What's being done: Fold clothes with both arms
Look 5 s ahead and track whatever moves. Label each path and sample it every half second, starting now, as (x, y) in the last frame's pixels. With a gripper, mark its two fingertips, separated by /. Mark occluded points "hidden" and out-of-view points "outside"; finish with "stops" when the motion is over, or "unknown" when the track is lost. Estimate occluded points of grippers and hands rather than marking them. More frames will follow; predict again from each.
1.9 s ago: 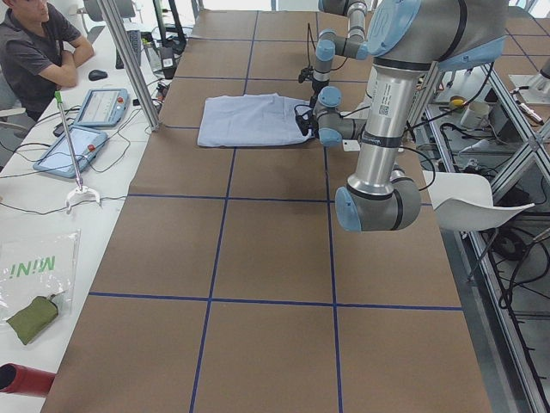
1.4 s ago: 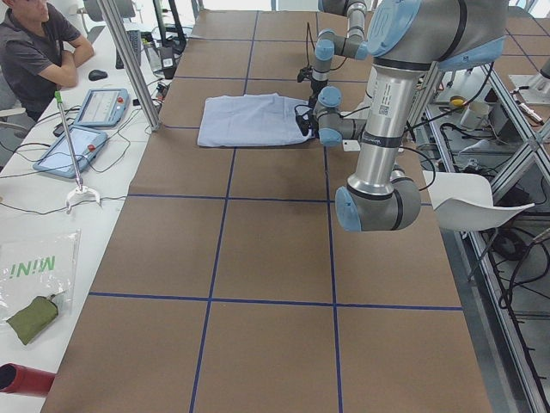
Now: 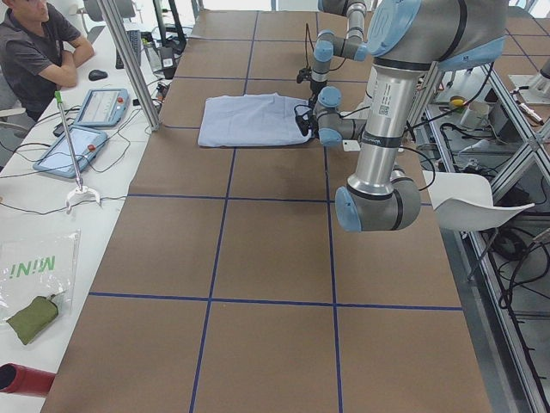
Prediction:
light blue shirt: (255, 121) (256, 121) (256, 121) (262, 121) (268, 121) (272, 122) (276, 123) (269, 123) (262, 124) (258, 123) (252, 121)
robot's left gripper: (313, 134)/(313, 134) (313, 135)/(313, 135) (313, 134)/(313, 133) (314, 125)/(314, 125) (327, 117)/(327, 116) (337, 117)/(337, 117) (331, 121)/(331, 121) (305, 112)/(305, 111) (281, 109)/(281, 109) (263, 114)/(263, 114) (247, 123)/(247, 123)
robot's right gripper: (313, 112)/(318, 105) (313, 109)/(314, 108) (312, 107)/(312, 107) (316, 102)/(316, 102) (325, 96)/(325, 96) (333, 91)/(333, 91) (321, 91)/(321, 91) (300, 86)/(300, 85) (279, 80)/(280, 80) (262, 83)/(262, 82) (250, 89)/(250, 88)

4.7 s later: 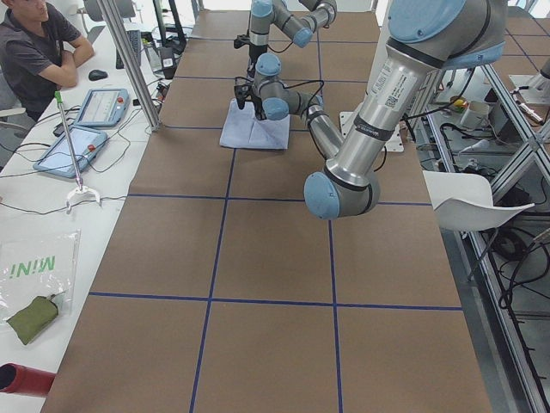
light blue shirt: (256, 122) (250, 120) (244, 119) (239, 118) (236, 117) stops
robot's left gripper: (257, 117)/(257, 117) (241, 124)/(241, 124) (234, 120)/(234, 120) (228, 114)/(228, 114) (223, 110)/(223, 109) (212, 116)/(208, 103) (204, 129)/(199, 109) (194, 158)/(193, 136) (196, 189)/(200, 167) (204, 233)/(213, 208) (223, 277)/(235, 249)
robot's right gripper: (256, 86)/(256, 86) (246, 90)/(246, 90) (237, 94)/(238, 94) (229, 86)/(230, 85) (227, 84)/(227, 83) (219, 78)/(226, 73) (215, 71)/(225, 65) (211, 44)/(217, 37) (222, 19)/(224, 10) (243, 4)/outside (264, 0)/outside

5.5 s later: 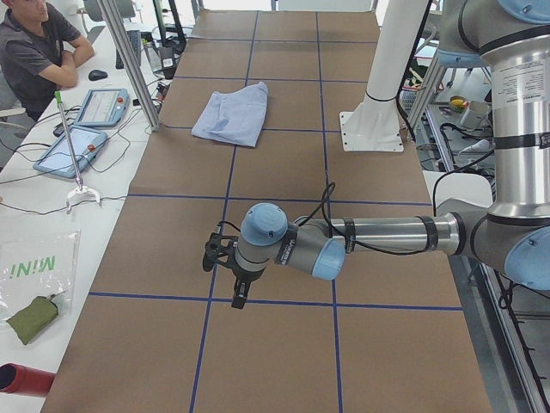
robot's left gripper: (237, 301)/(244, 270) (235, 303)/(242, 272) (237, 307)/(243, 275) (251, 297)/(254, 267) (257, 302)/(264, 272) (257, 302)/(264, 272) (256, 301)/(264, 272) (255, 301)/(263, 271) (255, 300)/(262, 270) (256, 300)/(261, 270) (258, 292)/(258, 262)

